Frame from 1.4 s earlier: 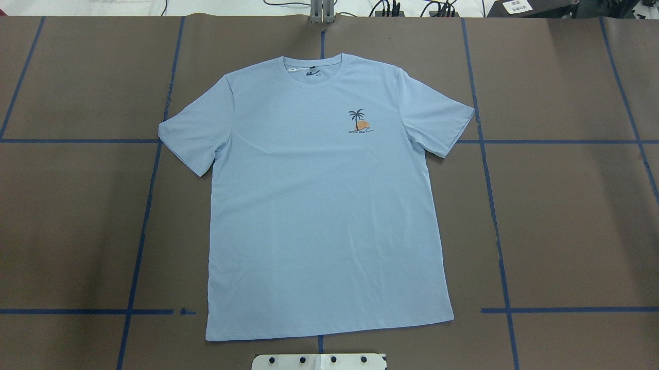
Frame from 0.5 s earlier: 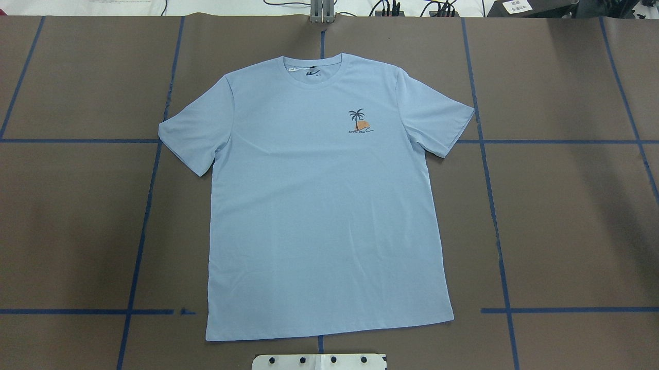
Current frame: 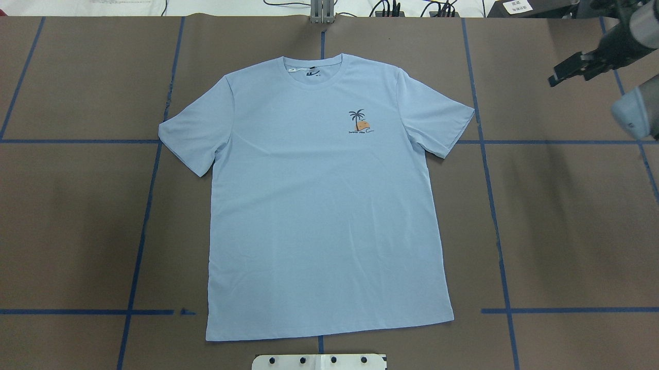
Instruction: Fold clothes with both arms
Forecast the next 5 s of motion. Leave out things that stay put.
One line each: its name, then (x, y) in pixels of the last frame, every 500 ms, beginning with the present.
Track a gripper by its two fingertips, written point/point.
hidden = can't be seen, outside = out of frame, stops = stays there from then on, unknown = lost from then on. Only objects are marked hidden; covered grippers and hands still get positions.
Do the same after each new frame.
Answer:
robot's left gripper: outside outside outside outside outside outside outside outside outside outside/(32, 70) (100, 103)/(135, 97)
robot's right gripper: (552, 83)/(584, 77) (468, 102)/(499, 97) (451, 107)/(482, 100) (452, 115)/(479, 108) (457, 115)/(470, 111) (449, 105)/(449, 104) (394, 111)/(395, 111) (365, 83)/(365, 83) (348, 83)/(369, 80) (356, 90)/(393, 88) (442, 94)/(482, 96)

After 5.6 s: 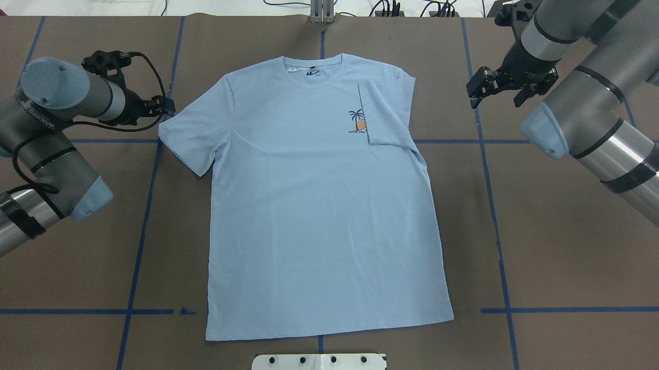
robot's left gripper: (139, 121)/(172, 114) (152, 129)/(182, 123) (159, 130)/(179, 126) (170, 126)/(171, 125) (206, 116)/(207, 116) (273, 103)/(274, 103) (274, 102)/(291, 95) (239, 122)/(273, 110) (169, 159)/(206, 151) (138, 174)/(177, 167) (137, 174)/(176, 167)
robot's right gripper: (473, 106)/(513, 104) (476, 109)/(515, 107) (474, 109)/(514, 108) (473, 110)/(513, 108) (474, 110)/(514, 108) (476, 112)/(516, 110) (476, 112)/(516, 111) (472, 135)/(511, 135) (468, 217)/(508, 219) (437, 296)/(478, 298) (427, 314)/(465, 314)

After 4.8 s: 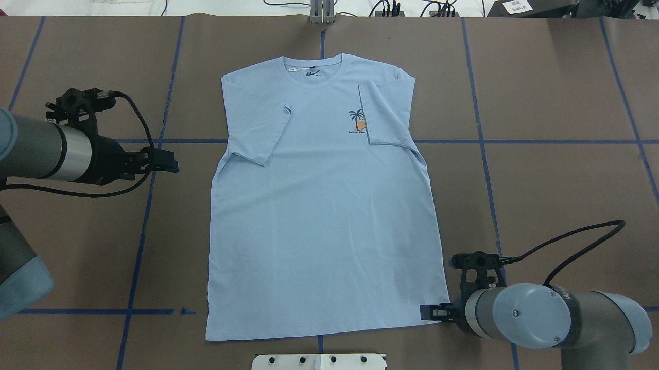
robot's left gripper: (137, 174)/(176, 167) (136, 174)/(176, 167) (137, 174)/(176, 167) (151, 196)/(190, 187) (191, 285)/(230, 270) (191, 331)/(231, 314) (191, 349)/(230, 331) (187, 349)/(226, 332) (190, 344)/(225, 328) (200, 339)/(219, 330) (208, 335)/(214, 332)
robot's right gripper: (430, 311)/(470, 311) (428, 314)/(454, 314) (441, 313)/(443, 313) (441, 307)/(442, 307) (441, 298)/(442, 298) (439, 297)/(440, 297) (439, 296)/(440, 296) (441, 293)/(442, 293) (442, 290)/(443, 290) stops

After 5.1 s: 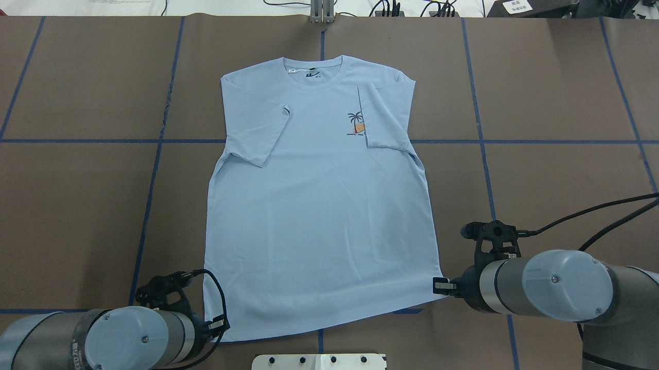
light blue T-shirt: (320, 199) (326, 217) (332, 235) (335, 248) (332, 224) (333, 190) (331, 173) (328, 165) stops
robot's left gripper: (209, 334)/(213, 332) (214, 333)/(214, 333) (215, 351)/(216, 351) outside (205, 333)/(206, 333) (215, 231)/(215, 231) (207, 144)/(208, 144) (212, 109)/(213, 109) (216, 106)/(217, 106) stops
robot's right gripper: (445, 289)/(446, 289) (448, 288)/(449, 288) (474, 322)/(475, 322) (491, 356)/(492, 357) (459, 265)/(460, 265) (449, 163)/(450, 163) (436, 108)/(437, 108) (421, 84)/(422, 84) (422, 83)/(423, 83) (426, 84)/(427, 84) (420, 84)/(421, 85)

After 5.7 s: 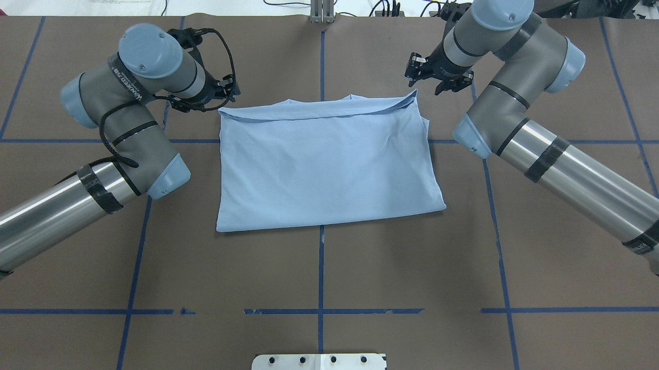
light blue T-shirt: (327, 163) (327, 163) (327, 163) (327, 163) (327, 163) (327, 163) (343, 183) (374, 221) (390, 255) (391, 262) (391, 262)
robot's left gripper: (206, 107)/(233, 98) (206, 102)/(241, 90) (208, 100)/(245, 87) (209, 100)/(246, 86) (210, 100)/(246, 86) (209, 100)/(245, 87) (209, 101)/(245, 87) (206, 104)/(243, 90) (212, 114)/(248, 100) (232, 155)/(268, 140) (252, 243)/(284, 219)
robot's right gripper: (411, 85)/(434, 92) (417, 124)/(451, 132) (418, 178)/(452, 184) (417, 193)/(448, 197) (423, 200)/(442, 202) (429, 204)/(432, 205) (440, 213)/(441, 214) (467, 288)/(468, 288) outside (444, 346)/(476, 342) (435, 271)/(473, 273)

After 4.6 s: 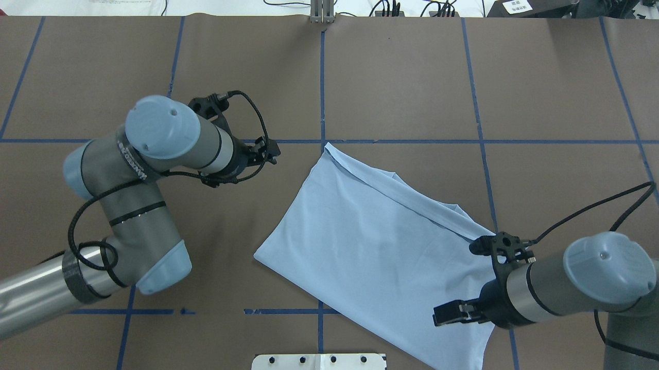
light blue T-shirt: (391, 262) (391, 262) (391, 262) (391, 262) (391, 262) (384, 255) (363, 234) (347, 214) (336, 196) (328, 183) (328, 183)
robot's left gripper: (239, 180)/(274, 162) (253, 257)/(285, 232) (246, 265)/(274, 242) (251, 262)/(269, 248) (261, 256)/(261, 255) (256, 238)/(257, 238) (237, 174)/(237, 173) (250, 119)/(250, 118) (265, 90)/(266, 89) (269, 78)/(270, 78) (255, 75)/(273, 69)
robot's right gripper: (436, 320)/(475, 318) (435, 263)/(474, 265) (428, 255)/(467, 258) (429, 251)/(467, 255) (430, 250)/(468, 253) (430, 249)/(469, 253) (431, 248)/(469, 252) (433, 243)/(471, 247) (433, 242)/(471, 247) (433, 241)/(471, 245) (432, 235)/(470, 239)

